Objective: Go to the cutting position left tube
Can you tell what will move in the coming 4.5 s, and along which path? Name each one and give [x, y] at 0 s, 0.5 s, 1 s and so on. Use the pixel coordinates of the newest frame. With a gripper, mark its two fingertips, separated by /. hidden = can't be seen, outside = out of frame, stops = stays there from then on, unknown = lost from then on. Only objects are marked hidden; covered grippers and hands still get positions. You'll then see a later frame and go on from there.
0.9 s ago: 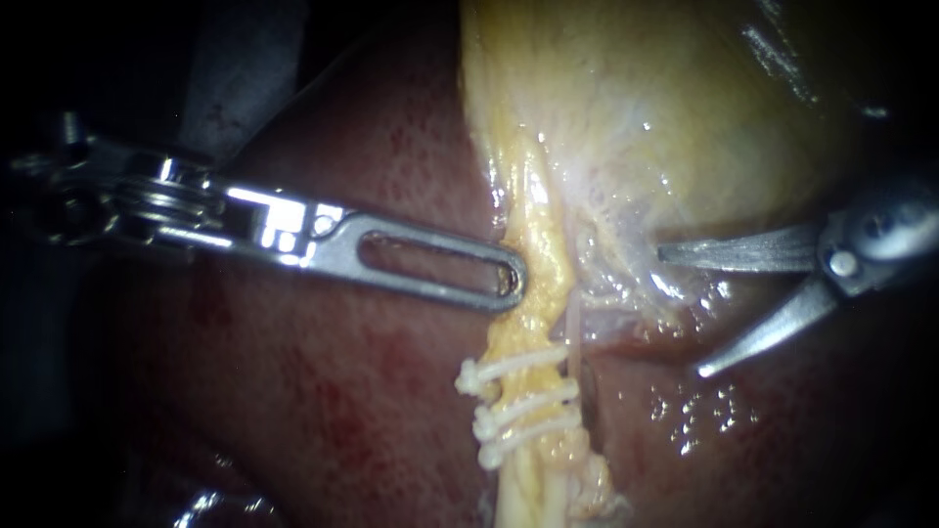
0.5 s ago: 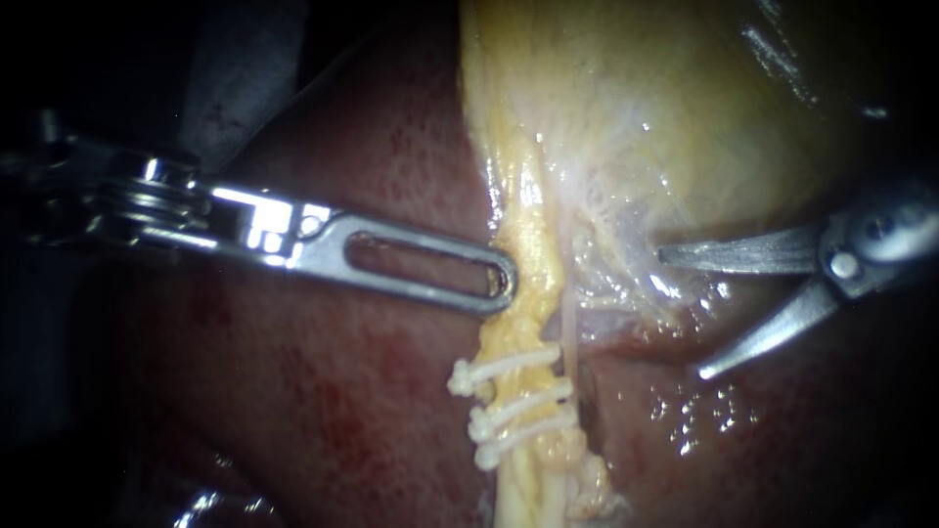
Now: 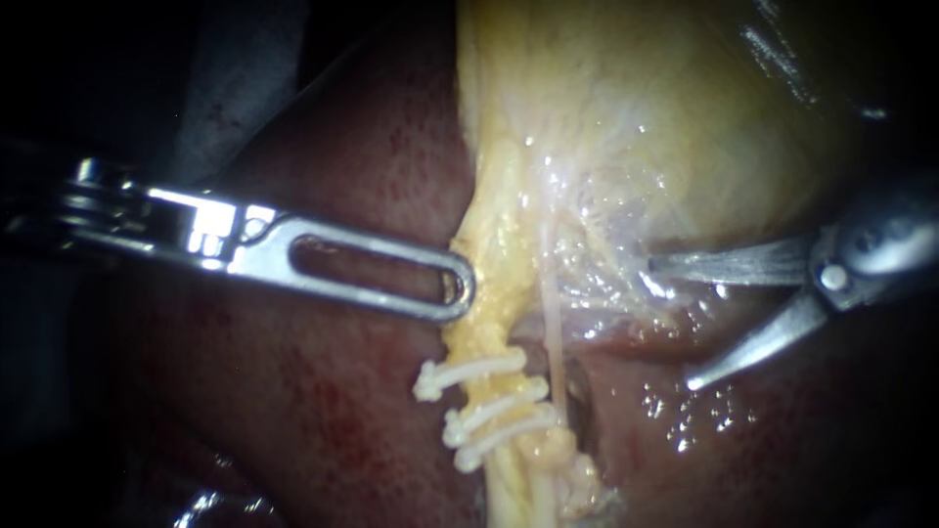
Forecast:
left gripper: [474, 289]/[464, 283] [462, 291]/[452, 285] [454, 293]/[444, 287] [457, 293]/[447, 287] [460, 293]/[450, 287] [464, 293]/[454, 287] stops
right gripper: [647, 265]/[688, 386] [605, 292]/[638, 404] [567, 317]/[591, 420] [542, 331]/[563, 431] [517, 346]/[535, 442] [501, 358]/[505, 449] [499, 351]/[483, 442] [497, 349]/[467, 437] [497, 347]/[460, 436] [497, 346]/[456, 436]

